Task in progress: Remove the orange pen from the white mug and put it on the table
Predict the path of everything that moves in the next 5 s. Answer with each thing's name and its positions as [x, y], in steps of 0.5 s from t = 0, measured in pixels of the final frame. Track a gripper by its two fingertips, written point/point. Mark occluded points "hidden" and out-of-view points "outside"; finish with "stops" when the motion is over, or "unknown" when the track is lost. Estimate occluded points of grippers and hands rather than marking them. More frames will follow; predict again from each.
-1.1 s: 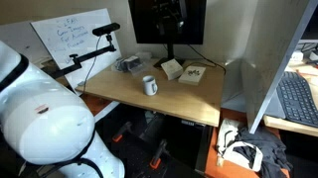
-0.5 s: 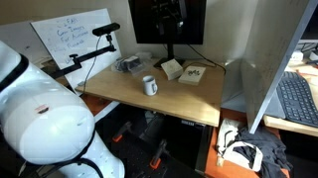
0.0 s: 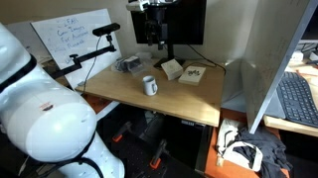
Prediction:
gripper: [160, 50]/[151, 46] [152, 68]/[149, 61] [148, 71]/[146, 63] [148, 73]/[146, 66] [147, 76]/[147, 72] [148, 78]/[148, 75] [149, 79]/[149, 77] [148, 81]/[148, 79] [148, 82]/[148, 80] [147, 83]/[147, 80] [146, 83]/[146, 82]

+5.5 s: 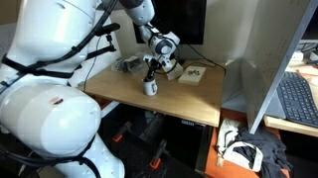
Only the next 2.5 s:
orange pen: [149, 85] [151, 80] [153, 74] [166, 80] [177, 91] [178, 98]
gripper: [146, 81]/[146, 80] [142, 70]/[142, 69] [142, 64]/[142, 63] [161, 76]/[162, 75] [172, 88]/[173, 87] [171, 89]/[175, 87]

